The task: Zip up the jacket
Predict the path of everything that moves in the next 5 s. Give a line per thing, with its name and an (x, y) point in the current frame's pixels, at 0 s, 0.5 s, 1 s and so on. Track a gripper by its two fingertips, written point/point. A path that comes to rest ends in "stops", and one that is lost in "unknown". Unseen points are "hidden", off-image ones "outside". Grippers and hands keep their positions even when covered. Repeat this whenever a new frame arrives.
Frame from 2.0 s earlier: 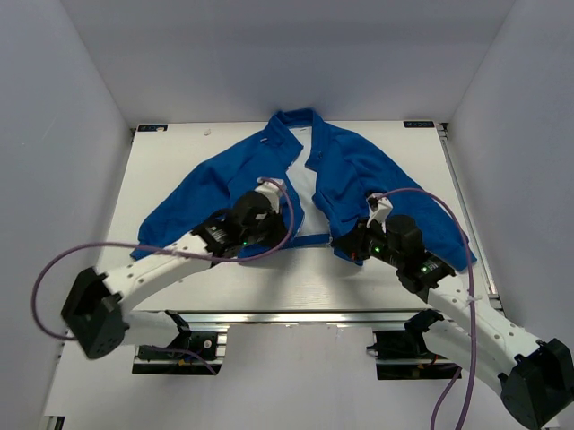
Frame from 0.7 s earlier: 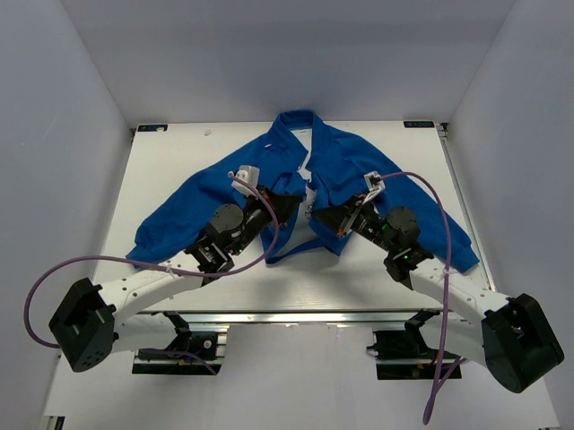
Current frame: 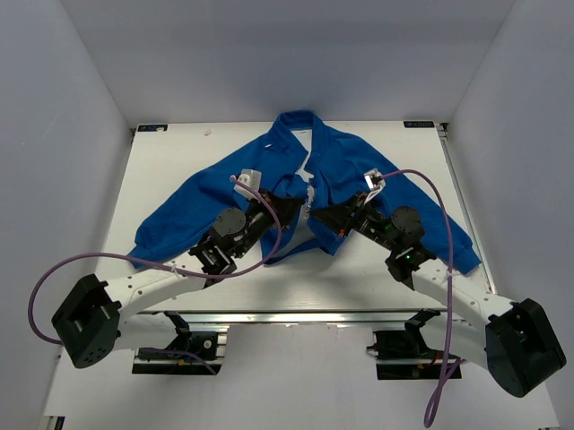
robot's left gripper: (302, 198)/(302, 198) (303, 199)/(303, 199) (302, 199)/(302, 199) (303, 199)/(303, 199) (304, 200)/(304, 200) (304, 209)/(304, 209) (306, 214)/(306, 214) (306, 225)/(306, 225) (305, 238)/(305, 238) (305, 248)/(305, 248) (302, 240)/(302, 240)
robot's right gripper: (311, 210)/(311, 210) (311, 211)/(311, 211) (312, 212)/(312, 212) (312, 212)/(312, 212) (312, 211)/(312, 211) (315, 210)/(315, 210) (317, 213)/(317, 213) (317, 213)/(317, 213) (319, 232)/(319, 232) (323, 234)/(327, 234) (321, 240)/(331, 238)

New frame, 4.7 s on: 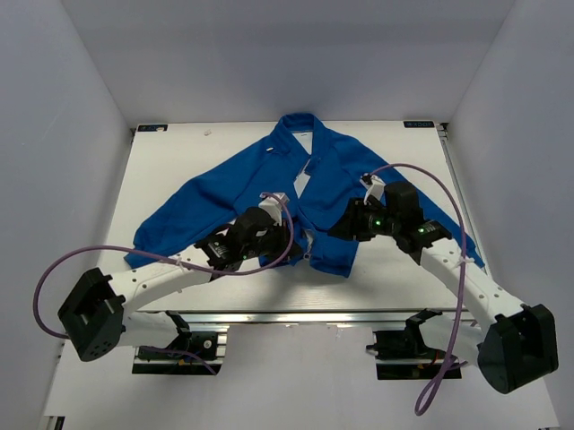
robot's left gripper: (301, 249)/(301, 249) (302, 237)/(302, 237) (297, 216)/(297, 216) (301, 207)/(301, 207) (300, 207)/(300, 207) (299, 208)/(299, 208) (300, 209)/(300, 209) (300, 207)/(300, 207) (301, 205)/(301, 205) (304, 218)/(304, 218) (301, 219)/(301, 219)
robot's right gripper: (328, 232)/(337, 232) (309, 259)/(320, 253) (303, 246)/(330, 237) (298, 229)/(321, 222) (297, 225)/(311, 221) (294, 219)/(307, 216) (292, 220)/(305, 218) (291, 217)/(307, 215) (296, 212)/(308, 212) (299, 206)/(316, 205) (307, 220)/(336, 223)

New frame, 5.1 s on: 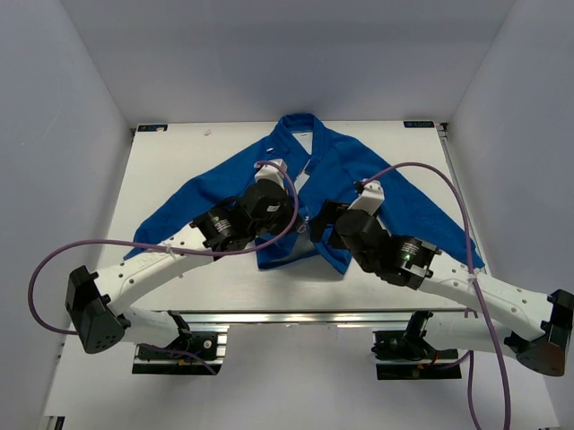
robot's right gripper: (311, 221)/(340, 225) (298, 229)/(328, 229) (296, 219)/(326, 220) (300, 231)/(326, 226) (290, 246)/(310, 236) (288, 237)/(302, 228) (292, 234)/(303, 226) (294, 229)/(304, 224) (299, 226)/(305, 223) (303, 226)/(304, 226) (311, 221)/(311, 221)

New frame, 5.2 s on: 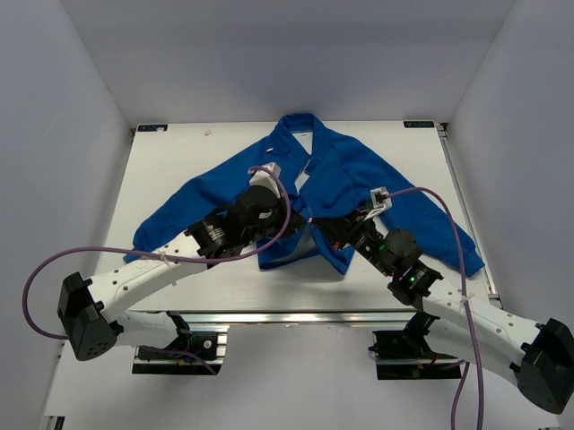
blue zip-up jacket: (306, 198) (306, 198) (306, 198) (306, 198) (306, 198) (306, 198) (306, 199) (305, 202) (304, 208) stops
robot's left gripper: (305, 220)/(305, 220) (302, 224)/(302, 224) (301, 228)/(301, 228) (300, 228)/(300, 228) (301, 230)/(301, 230) (300, 231)/(300, 231) (299, 238)/(299, 238) (285, 273)/(285, 273) (279, 290)/(279, 290) (271, 291)/(289, 292) (238, 207)/(267, 202)
robot's right gripper: (314, 218)/(314, 218) (311, 227)/(327, 216) (307, 244)/(322, 220) (307, 241)/(315, 223) (308, 234)/(310, 231) (311, 230)/(311, 230) (315, 226)/(315, 226) (313, 205)/(313, 205) (321, 140)/(321, 140) (301, 126)/(311, 121) (344, 130)/(371, 126)

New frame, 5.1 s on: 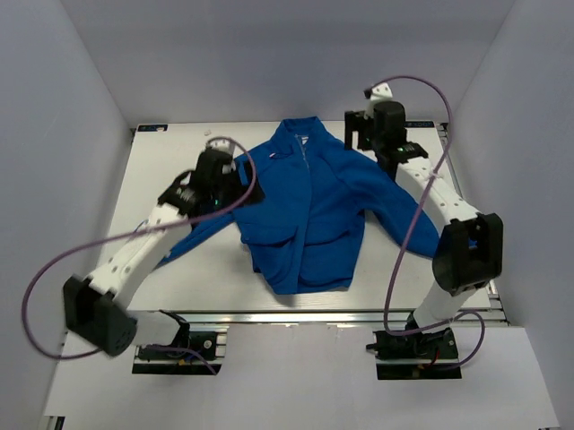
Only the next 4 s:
blue zip-up jacket: (304, 209) (304, 209) (303, 207) (297, 199) (295, 198) (295, 198) (295, 198) (295, 200) (294, 205)
robot's left gripper: (234, 202)/(263, 196) (223, 194)/(247, 191) (225, 189)/(225, 189) (196, 173)/(203, 171) (188, 186)/(212, 175) (227, 255)/(252, 247) (241, 258)/(254, 254) (232, 251)/(232, 251) (209, 276)/(236, 265)
robot's right gripper: (347, 136)/(374, 133) (361, 179)/(384, 173) (381, 168)/(381, 168) (390, 169)/(390, 169) (360, 164)/(387, 162) (316, 251)/(341, 249) (313, 253)/(326, 254) (348, 249)/(348, 249) (356, 259)/(383, 263)

